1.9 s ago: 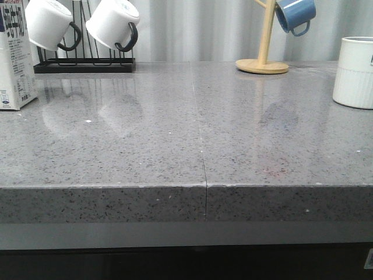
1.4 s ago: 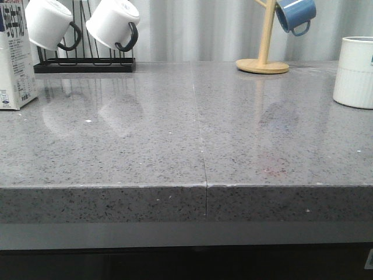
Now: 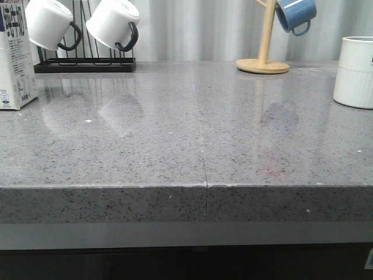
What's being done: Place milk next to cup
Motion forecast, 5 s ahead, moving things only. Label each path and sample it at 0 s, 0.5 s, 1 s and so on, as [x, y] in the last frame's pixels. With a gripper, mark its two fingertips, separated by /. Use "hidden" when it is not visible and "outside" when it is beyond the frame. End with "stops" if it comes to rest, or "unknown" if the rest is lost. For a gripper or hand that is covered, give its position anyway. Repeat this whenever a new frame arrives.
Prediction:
white ribbed HOME mug: [363, 73] [363, 73] [363, 73] [364, 72] [366, 71] [344, 55] [273, 43] [209, 61] [203, 74] stops
robot's right gripper: outside outside outside outside outside outside [303, 34]/[306, 34] [238, 57]/[240, 57] [233, 72]/[238, 72] [236, 77]/[252, 77] [317, 54]/[317, 54]

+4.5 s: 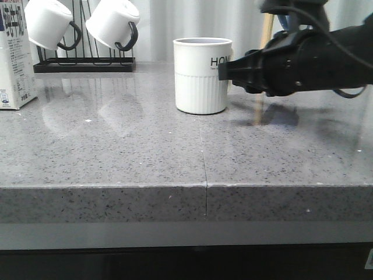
blue and white milk carton: [5, 48] [5, 48] [5, 48] [5, 48] [5, 48] [5, 48] [5, 48] [5, 48] [7, 40] [82, 17] [124, 29]
robot's left gripper: outside outside outside outside outside outside outside/[1, 44] outside/[44, 41] [11, 50]/[43, 47] outside [172, 31]/[199, 27]
robot's right gripper: [236, 77]/[252, 77] [317, 54]/[317, 54] outside outside outside outside outside outside stops

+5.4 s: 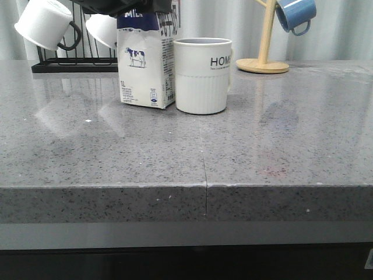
robot's left gripper: [177, 44]/[204, 41] [172, 53]/[210, 49] [132, 23]/[157, 19] outside outside outside outside outside stops

